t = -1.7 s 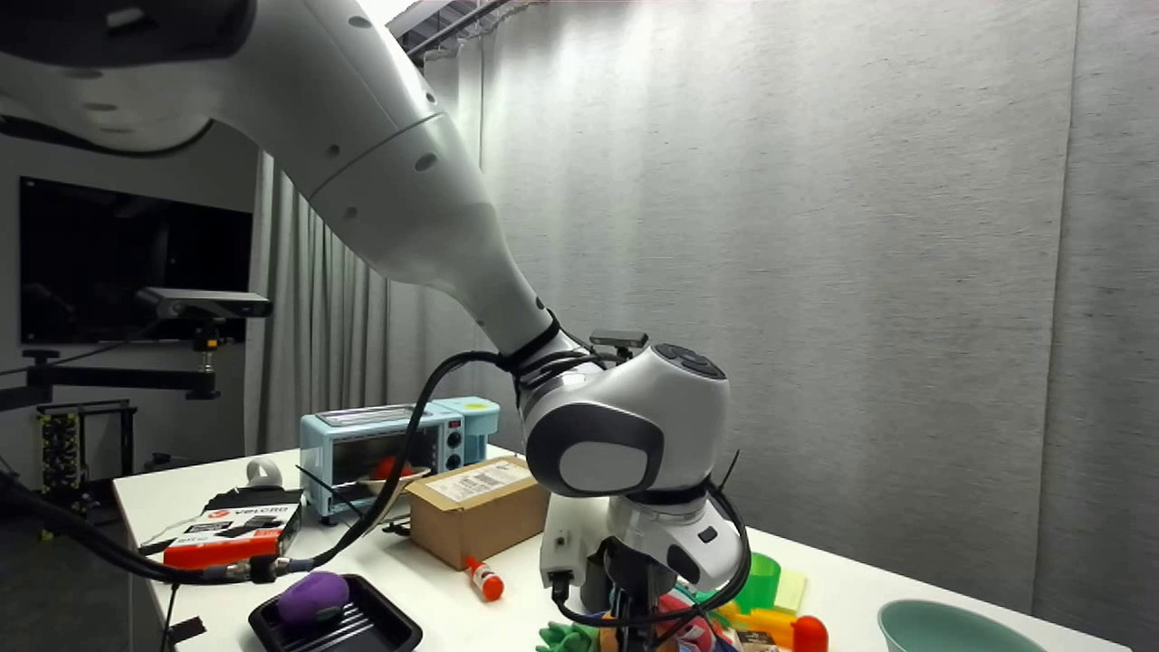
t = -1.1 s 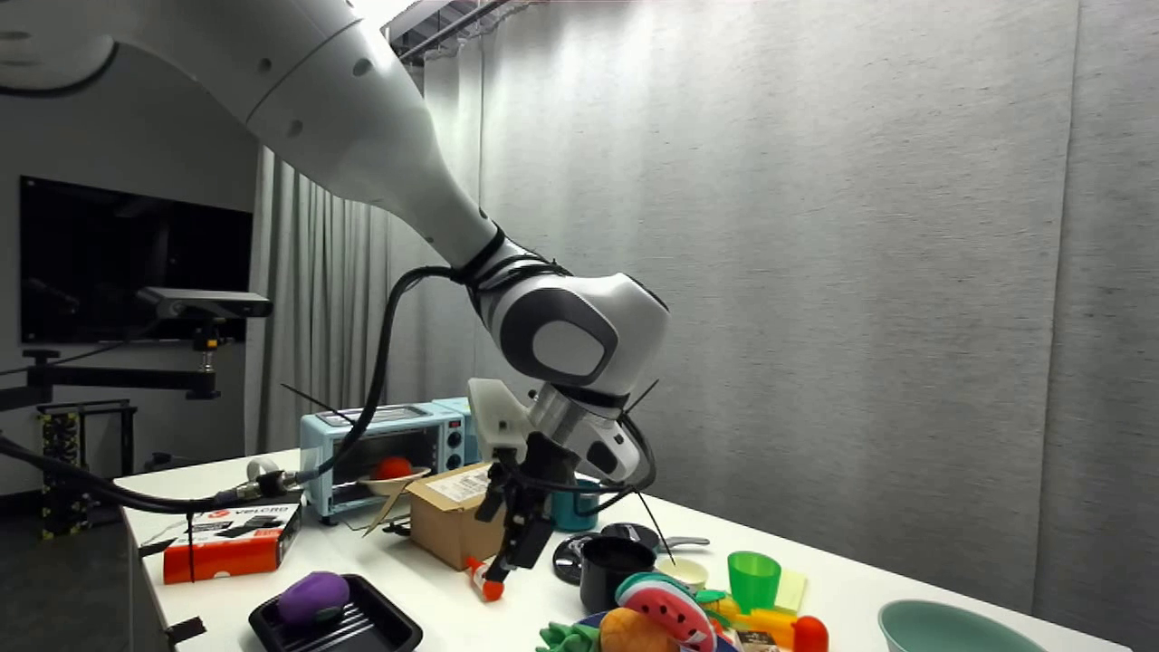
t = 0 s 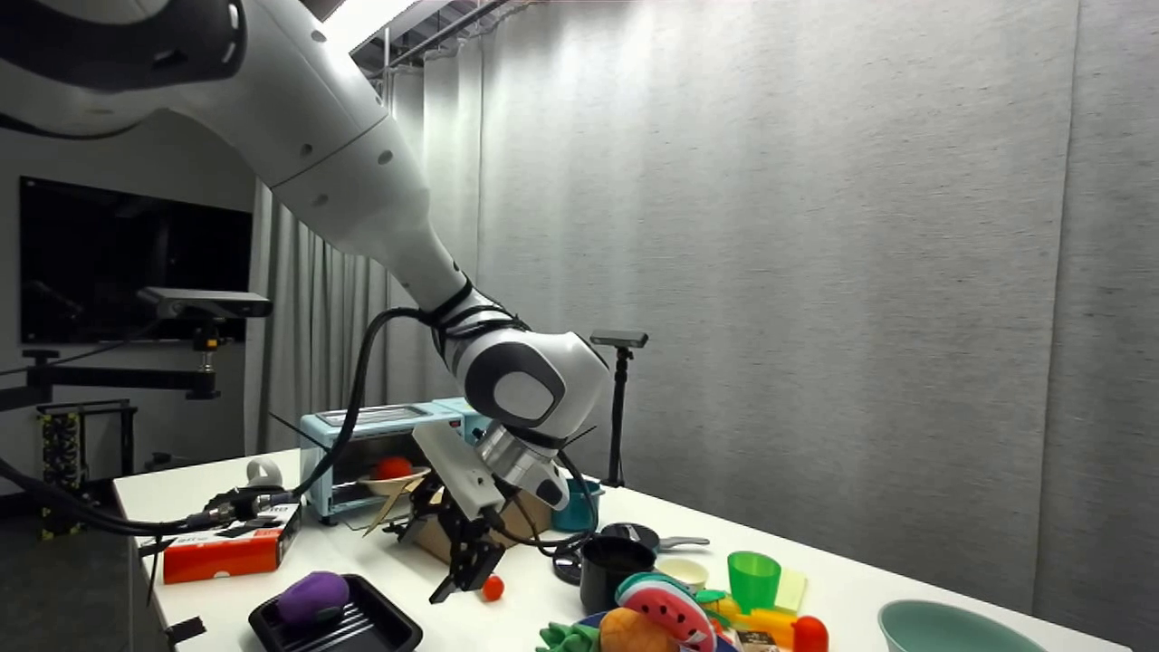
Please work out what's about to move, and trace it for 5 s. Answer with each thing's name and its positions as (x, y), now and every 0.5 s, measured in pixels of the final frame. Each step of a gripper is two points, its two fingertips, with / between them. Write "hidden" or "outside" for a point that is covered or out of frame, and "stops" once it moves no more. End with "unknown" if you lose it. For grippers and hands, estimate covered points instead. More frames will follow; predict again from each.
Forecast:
plush watermelon slice: (666, 612) (670, 613) (730, 625) hidden (780, 648) stops
gripper: (435, 601)/(405, 546) (456, 612)/(434, 549) (438, 635)/(420, 565) (439, 631)/(420, 562) (439, 631)/(420, 562) (439, 631)/(420, 562) (455, 621)/(431, 554) (512, 586)/(470, 534) (581, 561)/(534, 516) stops

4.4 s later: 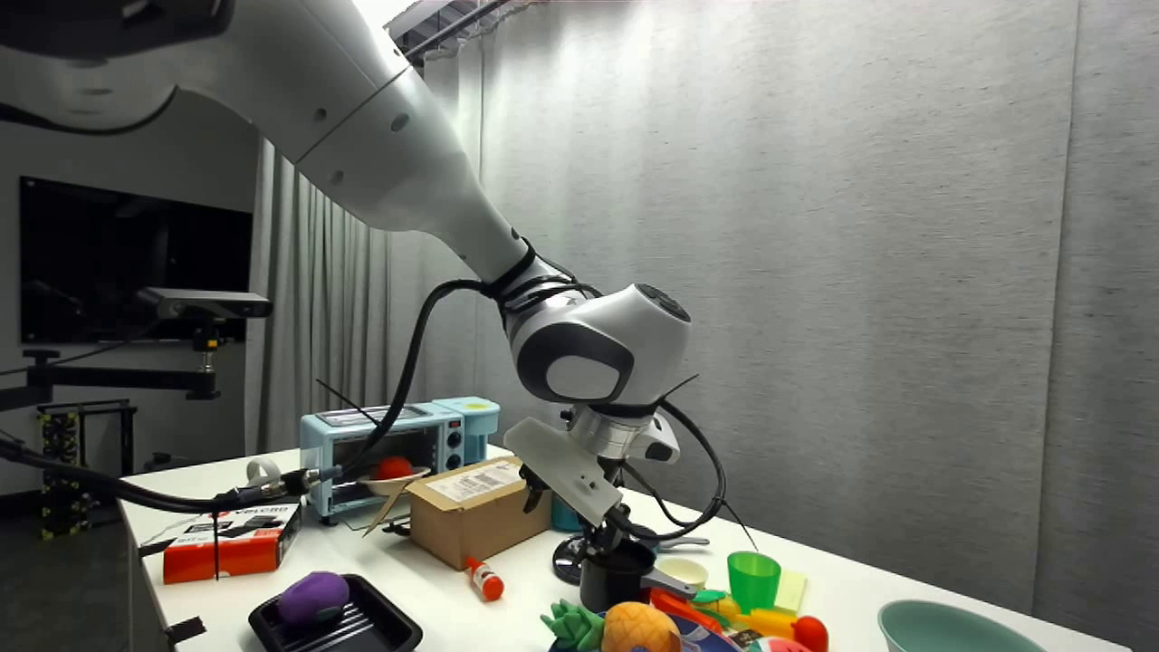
plush watermelon slice: (780, 648) (780, 648) (780, 648) (780, 648) (780, 648) (780, 648) hidden hidden (751, 591) (660, 538) (606, 572)
gripper: (578, 561)/(531, 515) (577, 561)/(530, 515) (653, 585)/(603, 540) (761, 641)/(705, 592) (791, 642)/(734, 596) outside/(758, 613) outside/(742, 623) outside/(762, 649) (734, 594)/(728, 589) (627, 502)/(622, 499) (607, 589)/(601, 583)

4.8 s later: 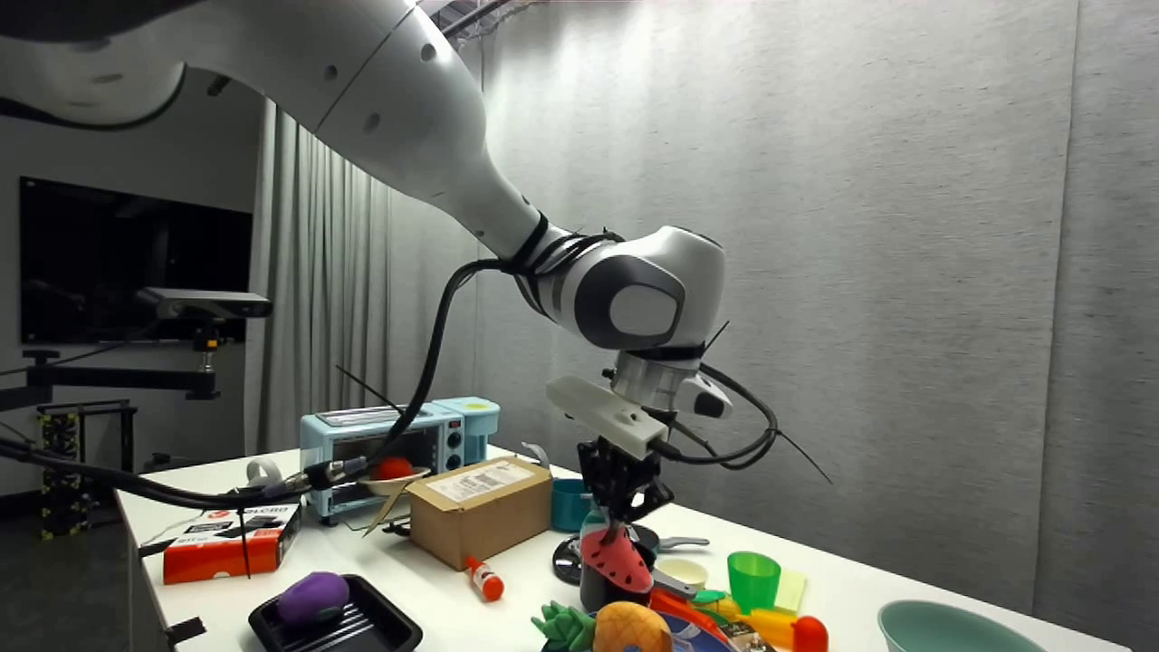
plush watermelon slice: (616, 560) (590, 590) (565, 620) (545, 645) stops
gripper: (607, 545)/(601, 540) (572, 642)/(565, 636) outside/(552, 637) outside/(542, 609) (507, 579)/(463, 531) (477, 578)/(435, 530) (478, 580)/(435, 531) (410, 595)/(376, 543) (346, 601)/(315, 550) (319, 622)/(283, 578) (324, 603)/(305, 588)

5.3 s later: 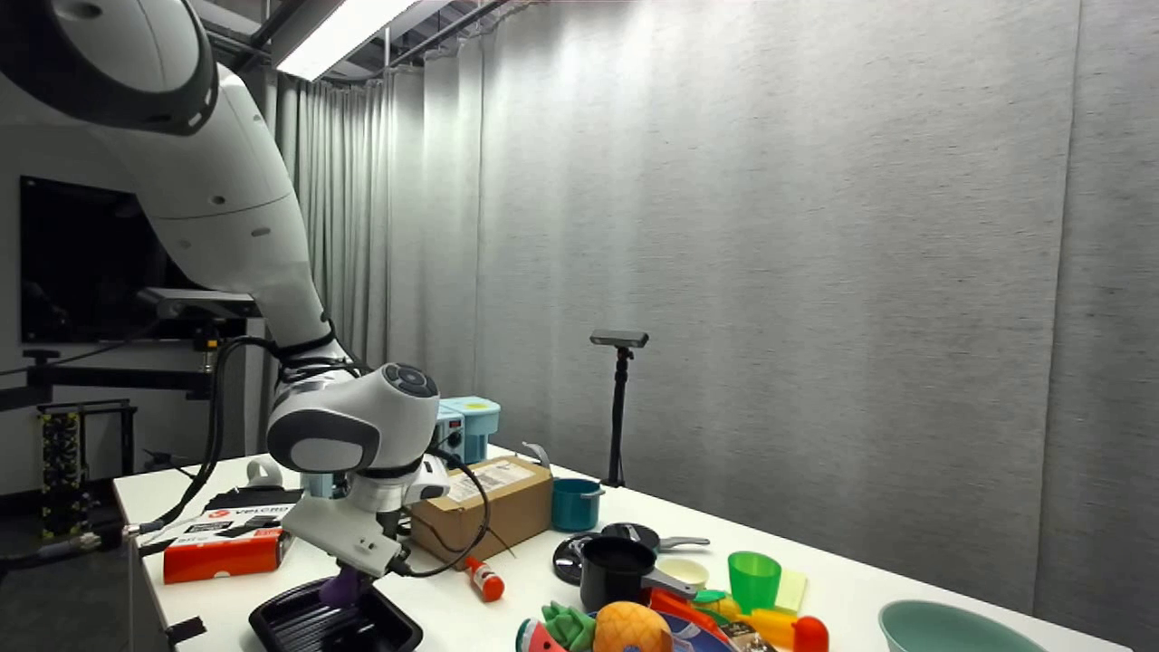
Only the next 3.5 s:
purple plush eggplant: (348, 583) (467, 579) (474, 589) (533, 586) (583, 618) hidden hidden hidden
gripper: (358, 584)/(346, 577) (479, 569)/(467, 563) (480, 595)/(470, 586) (532, 584)/(521, 576) (599, 637)/(588, 626) outside/(576, 620) (549, 607)/(514, 563) unknown

